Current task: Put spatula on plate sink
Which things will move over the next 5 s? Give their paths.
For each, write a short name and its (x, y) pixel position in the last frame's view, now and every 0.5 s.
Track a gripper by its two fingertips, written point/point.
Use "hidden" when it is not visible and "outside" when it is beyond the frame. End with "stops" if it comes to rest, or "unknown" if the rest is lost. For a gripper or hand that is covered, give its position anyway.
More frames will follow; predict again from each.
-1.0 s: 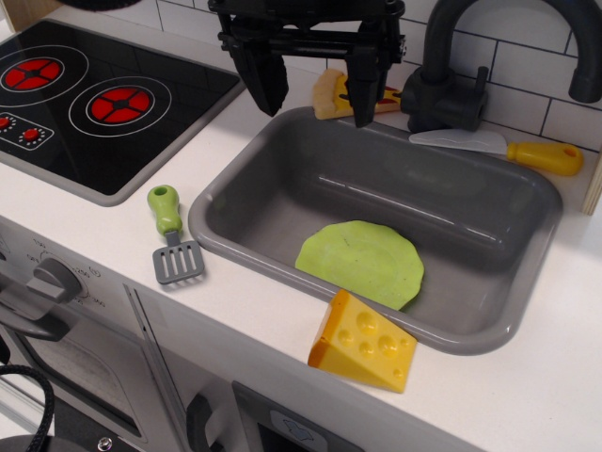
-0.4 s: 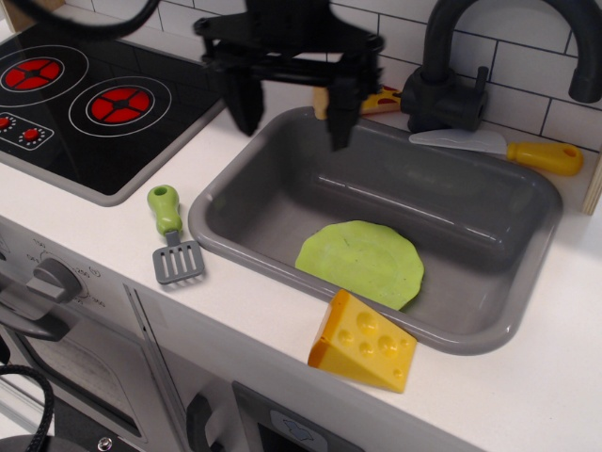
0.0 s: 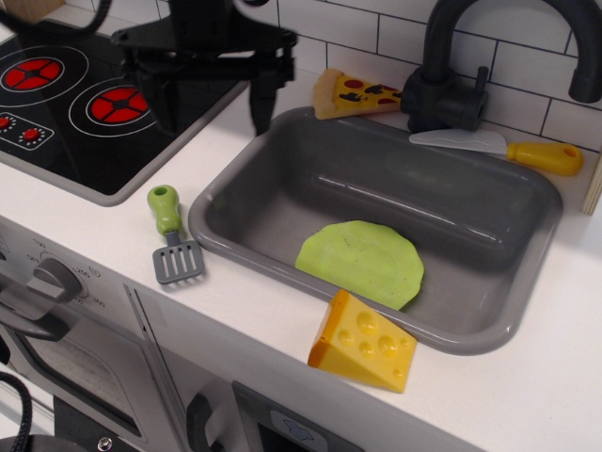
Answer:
spatula with green handle: (174, 236) (174, 236) (174, 236) (172, 237) (163, 239) (177, 228) (252, 169) (317, 202) (360, 230) (356, 251) (356, 271)
black robot gripper: (169, 132)/(262, 134) (119, 171)/(207, 169) (96, 200)/(179, 197) (114, 221)/(190, 216) (138, 234)/(182, 231) (157, 226)/(197, 224) (230, 172)/(269, 166) (295, 201)/(332, 195) (339, 224)/(373, 218) (331, 243)/(368, 240) (321, 263)/(370, 261)

